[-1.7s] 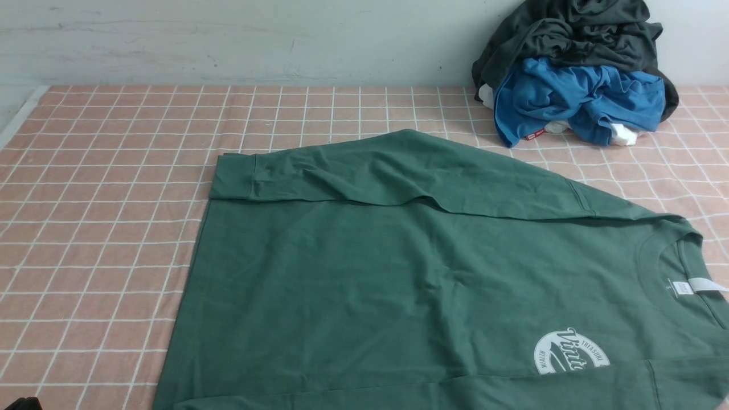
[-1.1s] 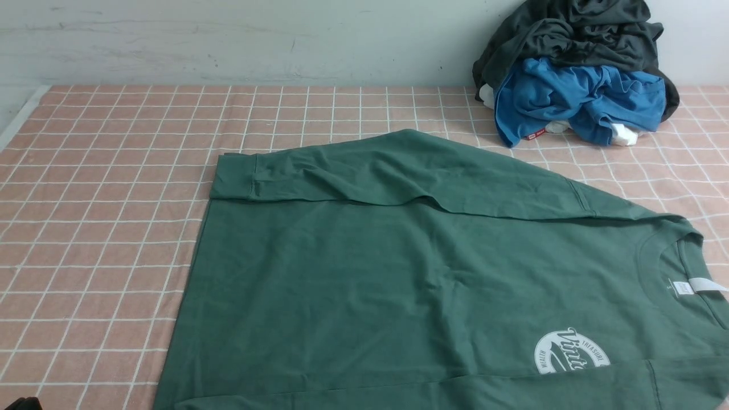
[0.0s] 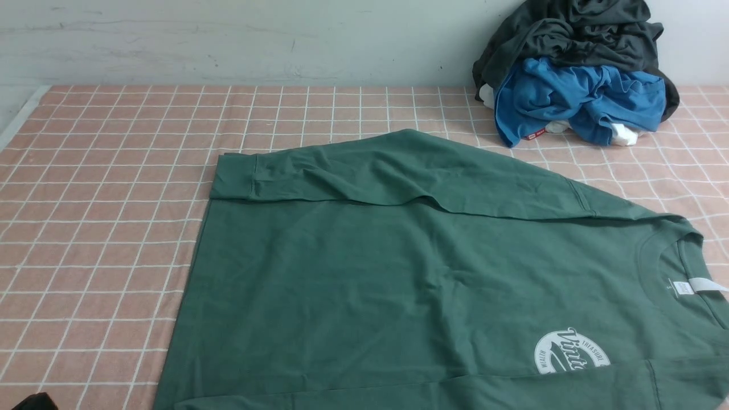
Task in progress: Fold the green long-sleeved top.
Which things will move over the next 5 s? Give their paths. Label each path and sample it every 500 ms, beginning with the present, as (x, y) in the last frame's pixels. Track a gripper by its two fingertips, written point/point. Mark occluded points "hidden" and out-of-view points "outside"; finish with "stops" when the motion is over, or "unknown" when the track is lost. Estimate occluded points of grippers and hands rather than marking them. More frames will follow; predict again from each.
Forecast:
robot's left gripper: (43, 409)/(43, 409) (86, 388)/(86, 388) (18, 312)/(18, 312) (35, 344)/(35, 345) (162, 390)/(177, 401) (172, 394)/outside (187, 405)/outside (195, 406)/(196, 406) (219, 281)/(220, 282) (255, 164)/(256, 165) (262, 213)/(267, 217)
robot's right gripper: outside outside outside (710, 332)/(710, 332) outside outside (683, 407)/(683, 407) (683, 407)/(683, 407) (677, 397)/(677, 397) (692, 384)/(692, 384) (717, 365)/(717, 365)

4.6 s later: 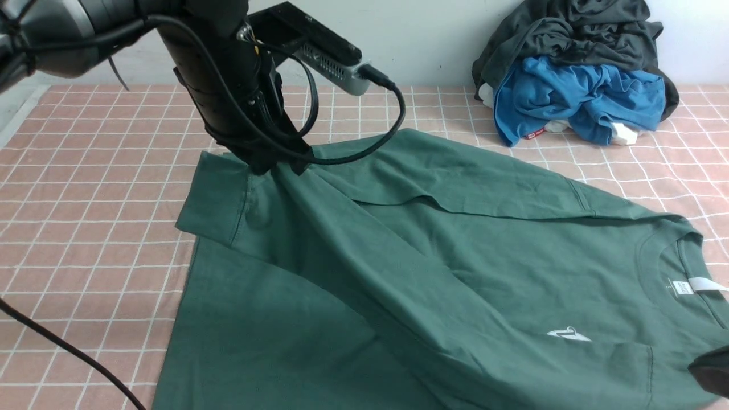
robot's left gripper: (261, 163)/(262, 164) (254, 217)/(263, 223) (226, 165)/(253, 178) (247, 182)/(267, 198) (244, 179)/(262, 189) (253, 192)/(254, 192) (281, 162)/(283, 163) (230, 309)/(232, 311) (210, 318)/(238, 342) outside outside
robot's right gripper: (705, 374)/(705, 374) (716, 364)/(716, 364) (684, 339)/(684, 339) (655, 263)/(655, 263) (648, 268)/(648, 268) (639, 274)/(639, 274) (656, 273)/(656, 273) (680, 276)/(680, 276) (657, 337)/(657, 336) (633, 398)/(634, 396) (633, 398)/(634, 397)

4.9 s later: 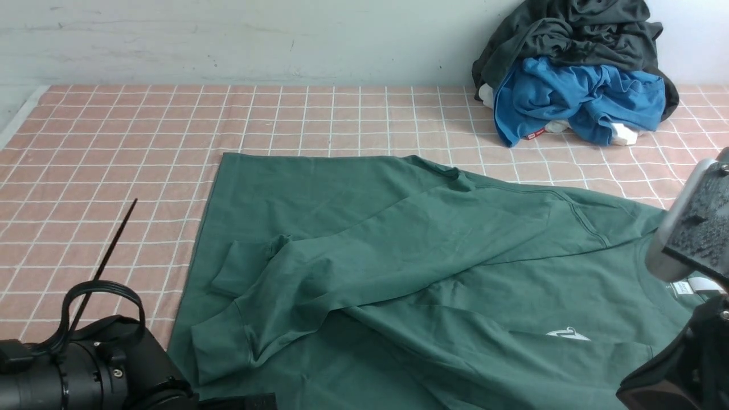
green long-sleeved top: (431, 294) (431, 294) (431, 294) (416, 302) (407, 307) (401, 300) (390, 287) (394, 258) (408, 221) (407, 219) (411, 226)
robot's left gripper: outside outside outside outside outside outside outside (110, 252)/(111, 254) (173, 117)/(174, 118) (188, 149)/(194, 154) (145, 143)/(176, 156)
robot's right gripper: (633, 398)/(634, 397) (633, 398)/(634, 397) (633, 398)/(634, 397) (644, 387)/(648, 376) outside outside outside (613, 232)/(614, 230) (569, 142)/(570, 141) (544, 157)/(546, 155) (540, 122)/(567, 107)

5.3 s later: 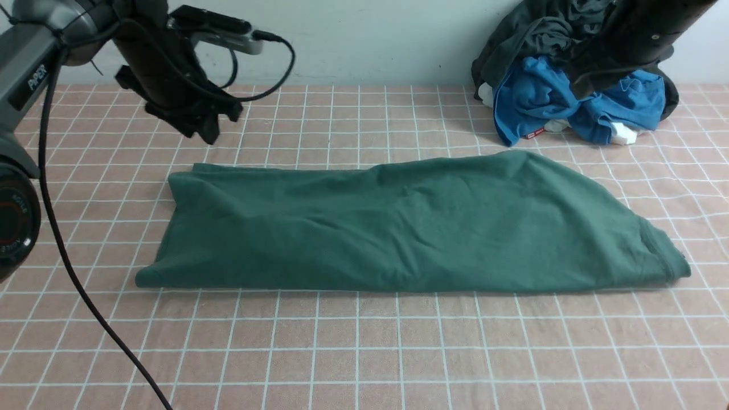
green long-sleeved top: (412, 227) (411, 230) (410, 231) (407, 231) (414, 228) (428, 221) (435, 219) (417, 235) stops
robot's left gripper: (194, 132)/(211, 137) (240, 260)/(240, 260) (241, 259)/(241, 259) (242, 259)/(242, 259) (232, 228)/(232, 228) (157, 79)/(157, 79) (74, 5)/(74, 5) (74, 21)/(74, 21) (124, 113)/(124, 113) (143, 122)/(143, 122) (144, 115)/(144, 115)
robot's right gripper: (576, 91)/(608, 76) (653, 189)/(690, 183) (673, 229)/(721, 229) (639, 260)/(686, 264) (658, 247)/(663, 247) outside (395, 108)/(399, 107) (304, 188)/(323, 182) (359, 190)/(390, 171) (378, 211)/(403, 197) (374, 147)/(400, 137)

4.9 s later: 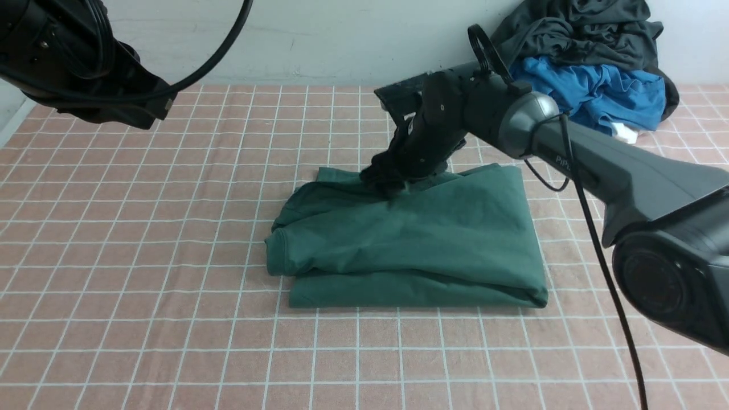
robot's left gripper: (145, 115)/(145, 115) (37, 133)/(37, 133) outside outside outside outside outside outside outside outside outside
robot's right gripper: (382, 188)/(407, 178) (403, 75)/(432, 66) outside outside outside outside outside outside stops

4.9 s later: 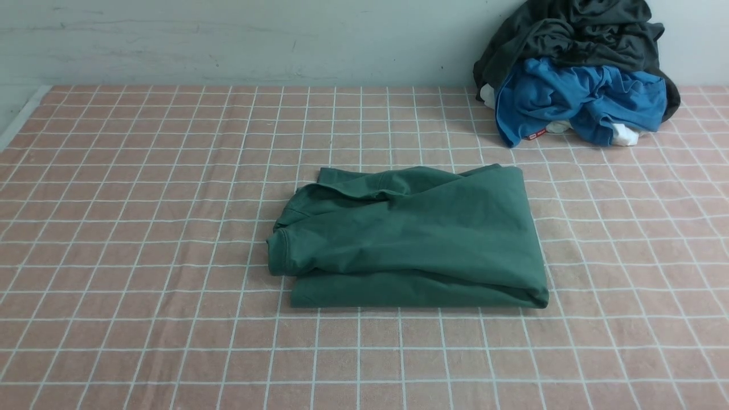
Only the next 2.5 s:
robot's left gripper: outside (15, 409)/(15, 409) stops

